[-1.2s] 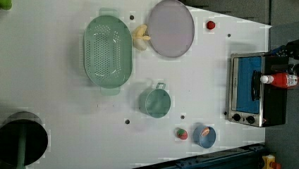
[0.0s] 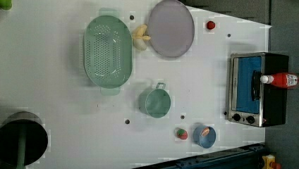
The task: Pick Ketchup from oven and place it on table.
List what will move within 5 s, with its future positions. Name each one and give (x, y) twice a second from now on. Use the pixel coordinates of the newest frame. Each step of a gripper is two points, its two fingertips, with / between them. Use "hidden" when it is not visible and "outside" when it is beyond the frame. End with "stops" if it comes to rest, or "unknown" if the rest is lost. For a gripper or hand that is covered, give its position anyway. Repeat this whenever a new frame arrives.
red ketchup bottle: (282, 80) (282, 80) (282, 80) (281, 79) (283, 79) (291, 79) (297, 77) hidden hidden (207, 83) (203, 87)
black robot gripper: outside outside (287, 71)/(288, 91) (286, 72)/(286, 89) (285, 73)/(285, 87) (290, 72)/(290, 87) (293, 70)/(295, 84) outside outside (196, 81)/(209, 91) (195, 79)/(208, 91)

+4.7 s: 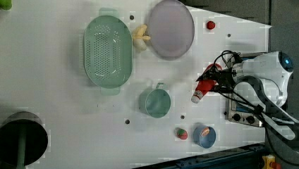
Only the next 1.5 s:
red ketchup bottle: (207, 83) (201, 91) (200, 93) (198, 89)
black robot gripper: (196, 81)/(209, 91) (194, 77)/(207, 91) (210, 72)/(223, 87) outside

